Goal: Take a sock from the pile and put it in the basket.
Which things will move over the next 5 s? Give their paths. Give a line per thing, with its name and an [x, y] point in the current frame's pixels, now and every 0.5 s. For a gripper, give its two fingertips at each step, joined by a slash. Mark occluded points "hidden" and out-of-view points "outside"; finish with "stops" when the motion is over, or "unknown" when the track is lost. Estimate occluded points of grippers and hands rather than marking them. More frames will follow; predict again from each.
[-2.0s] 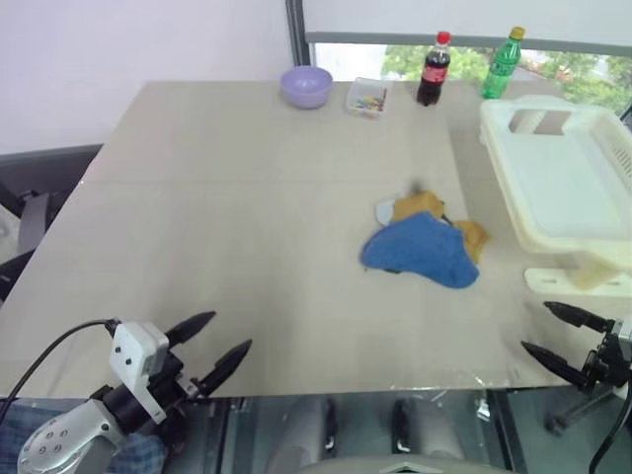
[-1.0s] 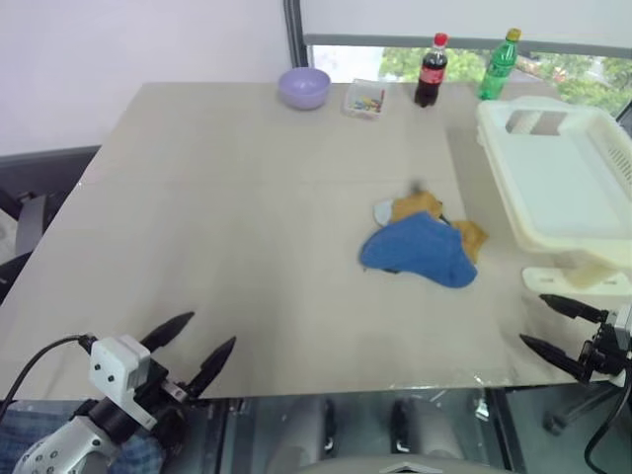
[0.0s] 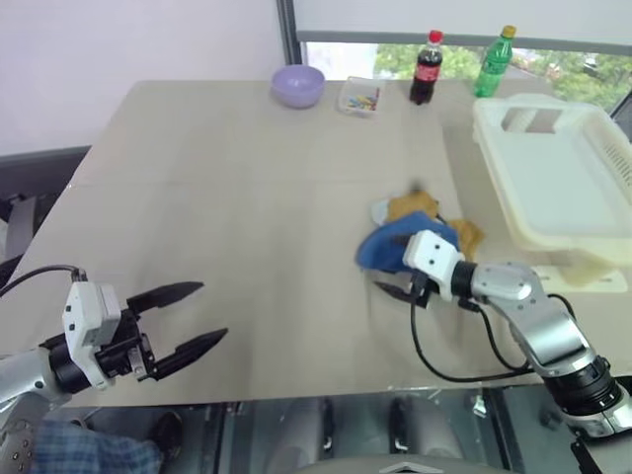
blue sock: [411, 245] [405, 244] [401, 244] [395, 246] [388, 252] [388, 248] [341, 275] [275, 300] [274, 301] [273, 301] [268, 300]
blue sock: [417, 255] [410, 255] [407, 257] [404, 259] [401, 262] [401, 263] [401, 263] [403, 263] [398, 265] [392, 264] [358, 258]
left gripper: [204, 284]/[228, 329] [207, 286]/[231, 332] [207, 286]/[232, 331] [207, 282]/[233, 327] [206, 280]/[233, 325] [206, 280]/[233, 324] [208, 281]/[234, 325] [210, 283]/[234, 328] [210, 274]/[232, 321] stops
right gripper: [389, 239]/[373, 281] [388, 247]/[377, 274] [383, 249]/[374, 273] [376, 256]/[366, 268] [371, 261]/[364, 273] [373, 250]/[369, 255] [318, 277]/[312, 288] [276, 280]/[265, 301] [362, 240]/[352, 259] [356, 250]/[350, 266] [325, 238]/[322, 249]

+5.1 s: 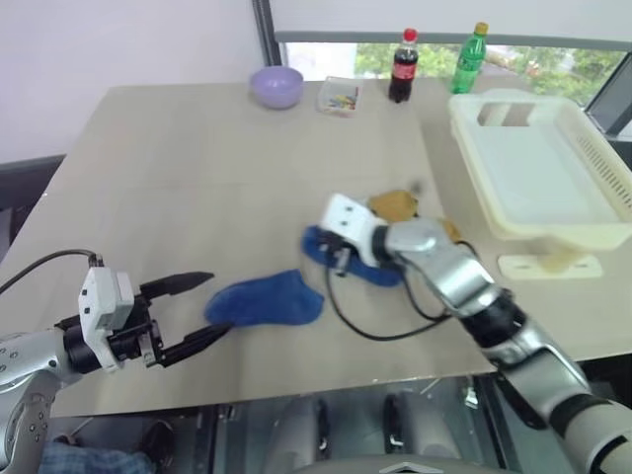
blue sock: [352, 257] [304, 245] stops
left gripper: [214, 275]/[234, 323] [203, 273]/[225, 319] [212, 246]/[235, 284] [235, 205]/[258, 227] [259, 215]/[277, 235] [257, 220]/[272, 237] [260, 220]/[265, 227] [261, 224]/[263, 227] [265, 225]/[267, 228] [270, 226]/[272, 229] [263, 228]/[265, 231]
right gripper: [319, 236]/[316, 246] [268, 216]/[261, 227] [289, 220]/[274, 245] [348, 246]/[338, 267] [345, 253]/[328, 275] [343, 254]/[332, 267] [339, 262]/[333, 270] stops

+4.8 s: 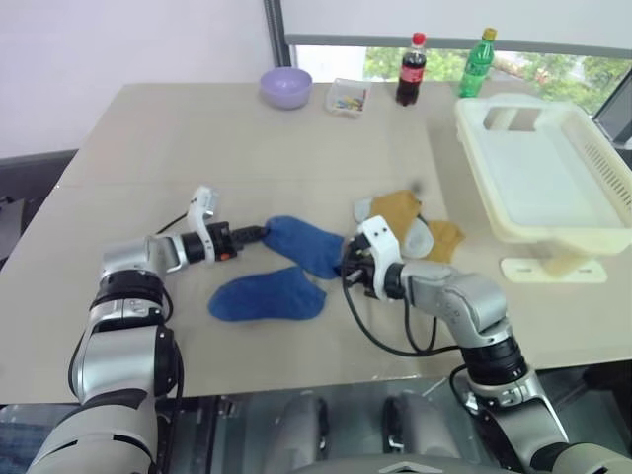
blue sock: [307, 246] [299, 241] [270, 279] [261, 292] [258, 298] [262, 295] [265, 291] [270, 290] [272, 291] [272, 294] [279, 294]
left gripper: [268, 229]/[270, 232] [256, 226]/[258, 229] [208, 291]/[211, 295] [202, 303]/[205, 306] [202, 309]/[206, 312] [207, 305]/[211, 308] [211, 301]/[215, 304] [215, 301]/[218, 304] [217, 301]/[220, 305] [224, 299]/[227, 302] [234, 300]/[237, 303]
right gripper: [339, 265]/[335, 270] [338, 261]/[335, 265] [331, 266]/[328, 270] [316, 279]/[313, 283] [307, 286]/[304, 290] [308, 284]/[305, 288] [309, 282]/[306, 286] [320, 283]/[319, 287] [327, 285]/[326, 289] [309, 297]/[307, 304] [312, 290]/[308, 314]

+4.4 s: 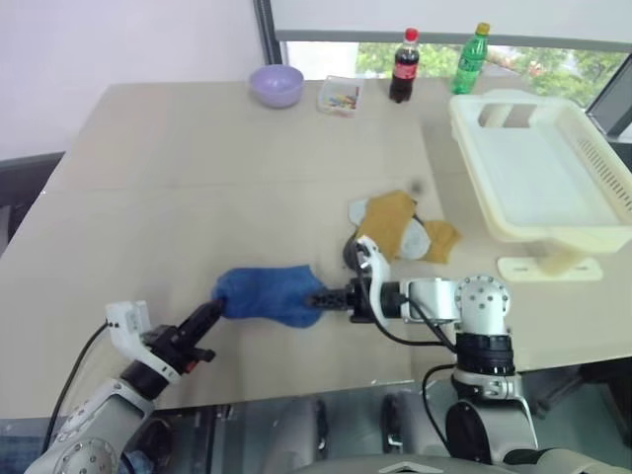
blue sock: [272, 296] [279, 296] [286, 296] [292, 295] [298, 293] [304, 291] [308, 290] stops
blue sock: [271, 294] [278, 294] [285, 294] [291, 294] [297, 292] [303, 290] [307, 289] stops
left gripper: [222, 298]/[225, 302] [232, 300]/[235, 303] [242, 301]/[245, 304] [250, 301]/[253, 304] [260, 305]/[263, 308] [270, 308]/[273, 312] [275, 308]/[278, 312] [268, 304]/[271, 308] [262, 300]/[265, 304] [252, 304]/[268, 309] [263, 291]/[274, 297]
right gripper: [308, 298]/[307, 302] [311, 291]/[308, 312] [314, 284]/[309, 322] [317, 280]/[309, 332] [326, 280]/[319, 317] [335, 280]/[329, 302] [338, 275]/[330, 292] [336, 262]/[323, 293] [334, 250]/[316, 293] [335, 273]/[319, 301] [338, 285]/[325, 304]

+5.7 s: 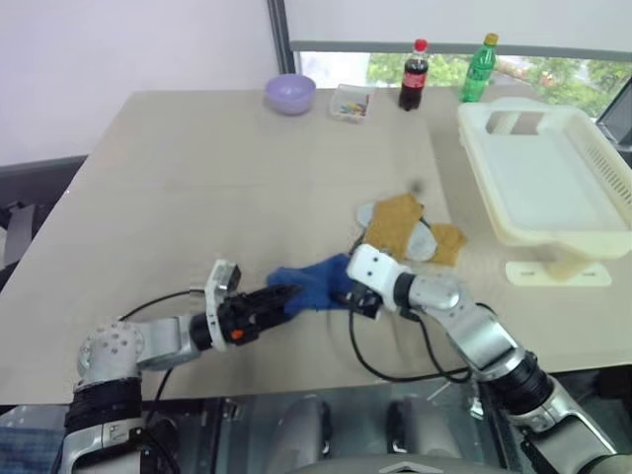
blue sock: [319, 285] [326, 283] [337, 279] [345, 277] [348, 276] [345, 277] [335, 282] [335, 282] [335, 282] [339, 288] [347, 295]
blue sock: [318, 284] [325, 281] [337, 277] [345, 275] [348, 275] [345, 277] [335, 281] [335, 281] [335, 281] [339, 287] [347, 294]
left gripper: [301, 287]/[295, 313] [303, 284]/[301, 305] [316, 271]/[318, 283] [338, 271]/[339, 282] [343, 283]/[345, 294] [333, 304]/[337, 313] [322, 305]/[325, 312] [301, 293]/[307, 301] [296, 238]/[298, 247] [331, 248]/[329, 253] [342, 255]/[340, 260]
right gripper: [340, 282]/[331, 295] [339, 281]/[331, 293] [344, 277]/[336, 295] [362, 251]/[346, 288] [371, 240]/[350, 275] [367, 259]/[344, 282] [365, 281]/[334, 312] [348, 298]/[335, 304] [340, 300]/[335, 304] stops

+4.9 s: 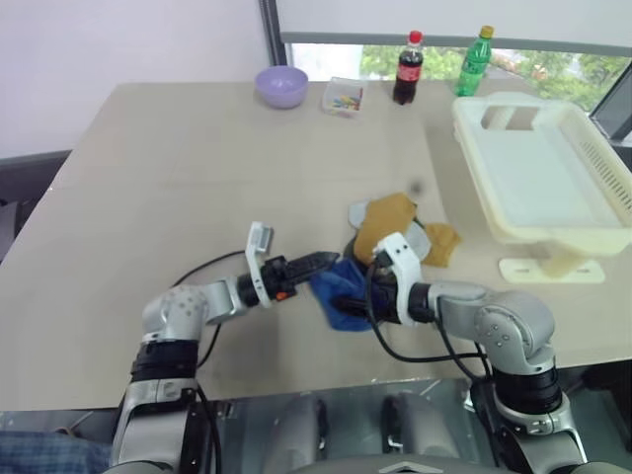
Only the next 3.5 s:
blue sock: [345, 294] [357, 300] [388, 297] [419, 277] [496, 139] [565, 174] [562, 172] [565, 179]
blue sock: [345, 293] [357, 299] [388, 296] [419, 276] [496, 138] [565, 173] [562, 171] [565, 178]
left gripper: [340, 255]/[337, 260] [354, 257]/[353, 262] [340, 257]/[347, 283] [337, 253]/[349, 298] [357, 227]/[372, 275] [350, 215]/[371, 260] [343, 223]/[363, 266] [316, 255]/[338, 295]
right gripper: [333, 298]/[330, 302] [353, 295]/[350, 299] [384, 290]/[381, 294] [414, 270]/[412, 274] [492, 133]/[491, 138] [568, 169]/[566, 177] [556, 168]/[549, 188] [462, 248]/[447, 270]

